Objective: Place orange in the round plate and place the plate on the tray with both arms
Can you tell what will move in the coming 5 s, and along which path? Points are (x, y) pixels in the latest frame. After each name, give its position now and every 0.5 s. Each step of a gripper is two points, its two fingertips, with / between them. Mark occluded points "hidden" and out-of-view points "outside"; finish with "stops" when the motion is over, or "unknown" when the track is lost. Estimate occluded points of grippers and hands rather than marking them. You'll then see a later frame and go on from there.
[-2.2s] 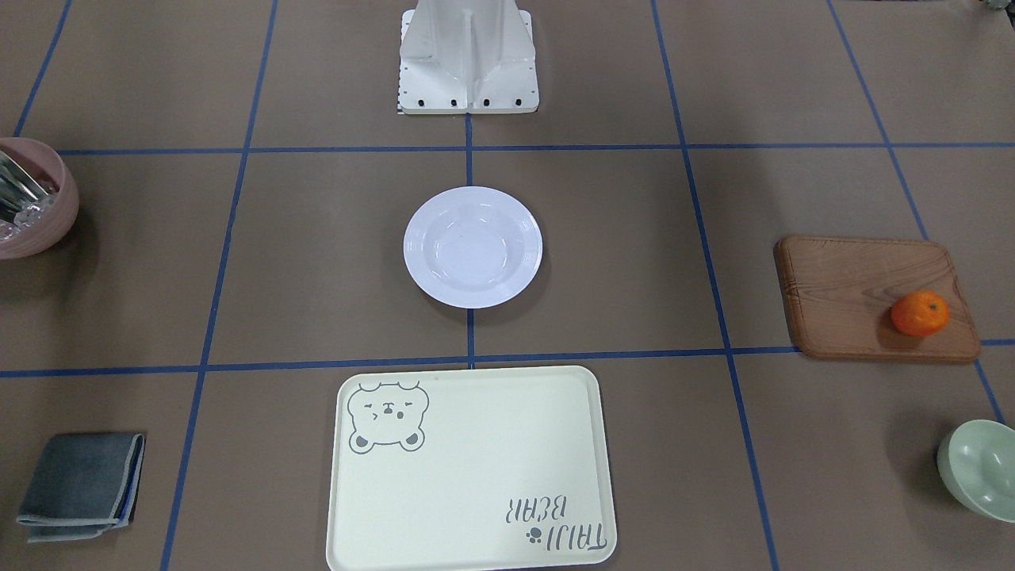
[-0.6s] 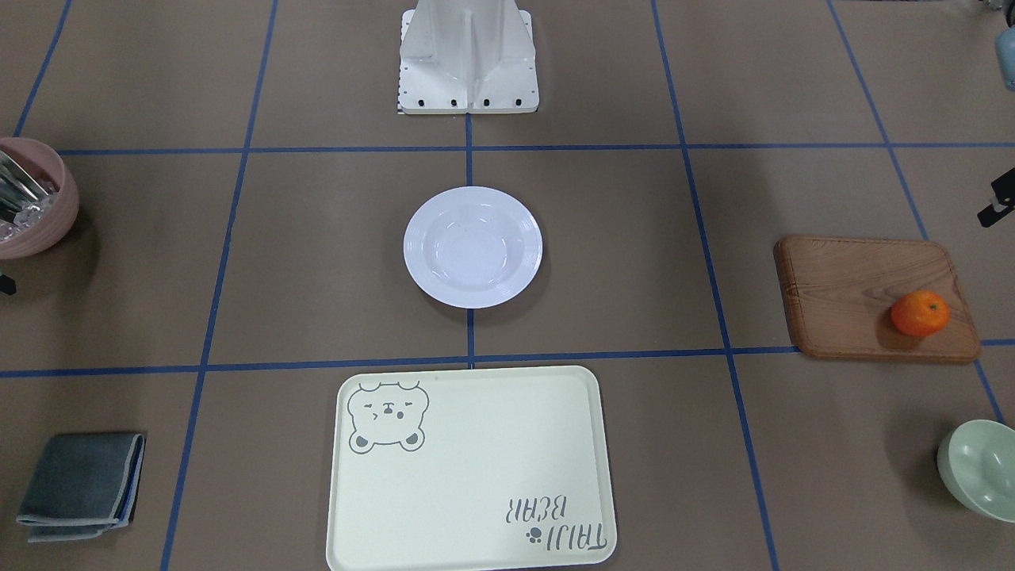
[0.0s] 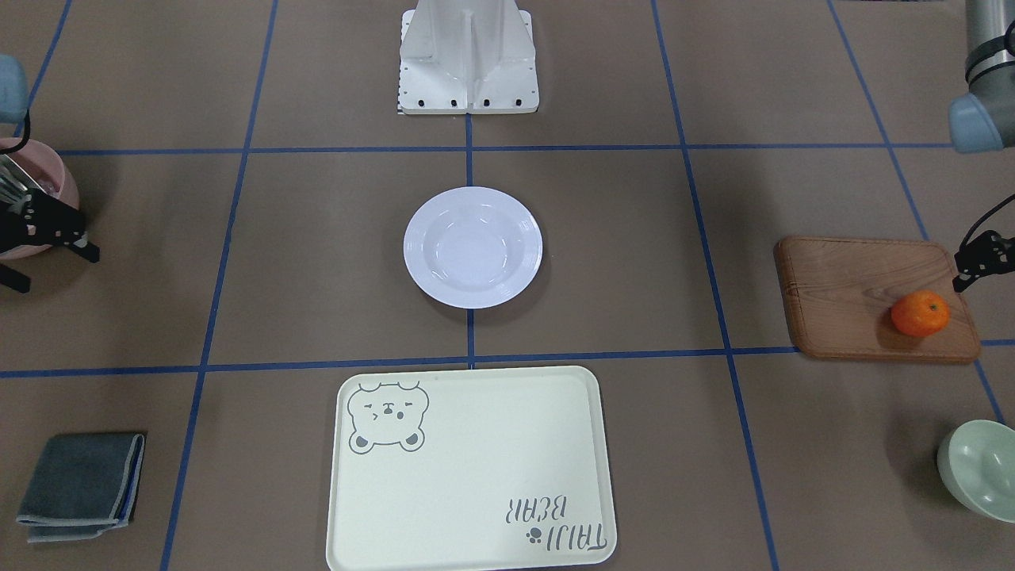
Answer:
orange: (920, 314) (921, 315) (922, 315) (914, 313) (882, 307) (677, 278) (579, 266) (533, 263) (488, 261) stops
robot's left gripper: outside/(957, 287) (977, 316)/(918, 302) (951, 324)/(894, 309) (925, 323)/(880, 309) (899, 315)/(856, 302) (696, 284)/(650, 279) (533, 251)/(487, 250) (514, 248)/(467, 247) (532, 242)/(478, 239) (609, 245)/(553, 241) (655, 250)/(598, 245)
robot's right gripper: (98, 257)/(33, 285) (205, 244)/(144, 263) (274, 240)/(213, 256) (285, 239)/(224, 255) (293, 240)/(232, 255) (289, 240)/(228, 255) (285, 242)/(224, 256) (291, 240)/(231, 253) (323, 231)/(265, 243) (383, 234)/(332, 242) (433, 245)/(395, 248)

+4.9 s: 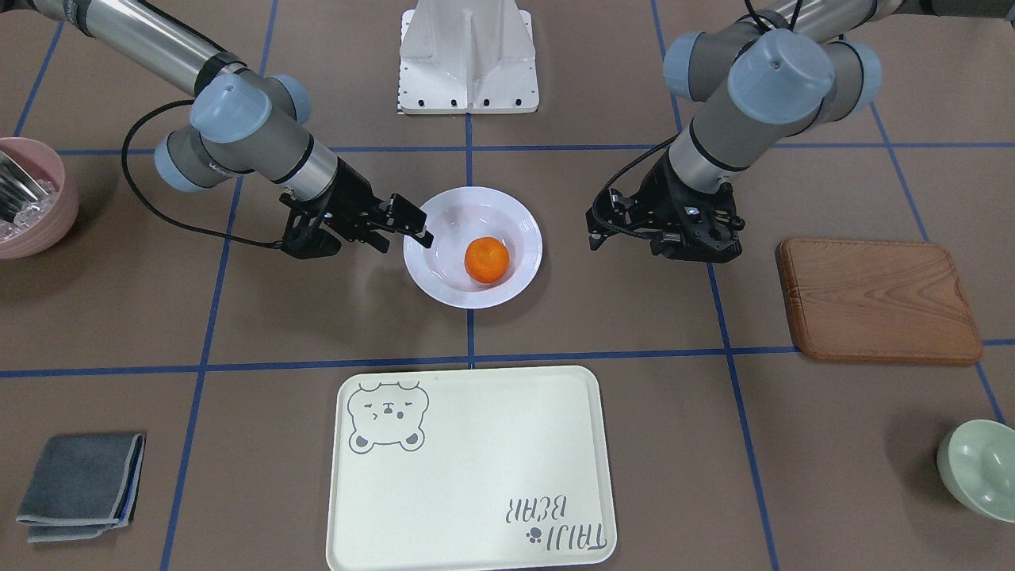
orange: (487, 260) (489, 261) (491, 261) (488, 283) (481, 328) (475, 373) (469, 422) (463, 471) (464, 487) stops
white round plate: (473, 247) (475, 246) (478, 245) (479, 265) (478, 307) (477, 351) (476, 401) (475, 450) (474, 465) stops
robot's left gripper: (651, 249)/(595, 244) (662, 251)/(606, 246) (675, 246)/(618, 240) (676, 244)/(619, 238) (676, 242)/(619, 235) (677, 237)/(620, 231) (679, 233)/(621, 227) (678, 233)/(621, 226) (680, 234)/(623, 228) (751, 255)/(692, 243) (935, 271)/(867, 251)
robot's right gripper: (431, 244)/(390, 248) (437, 245)/(403, 247) (445, 241)/(422, 243) (445, 235)/(442, 235) (443, 245)/(440, 246) (446, 345)/(442, 344) (449, 416)/(446, 413) (459, 401)/(443, 384) (391, 300)/(356, 291) (209, 297)/(156, 302) outside

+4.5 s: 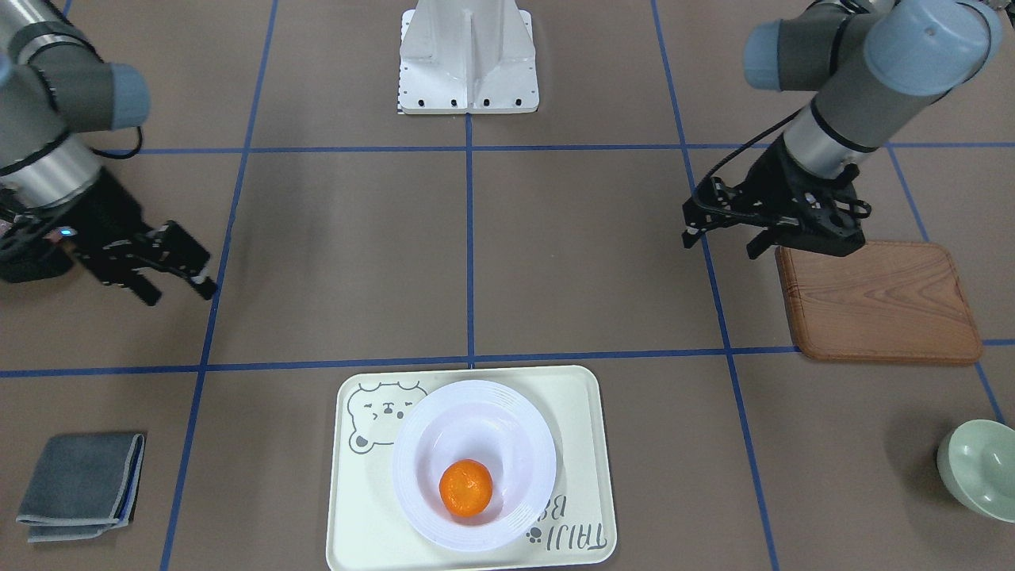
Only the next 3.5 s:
robot's left gripper: (747, 254)/(688, 243) (930, 271)/(862, 251) outside/(995, 245) outside outside outside stops
robot's right gripper: (216, 296)/(164, 301) outside outside outside stops

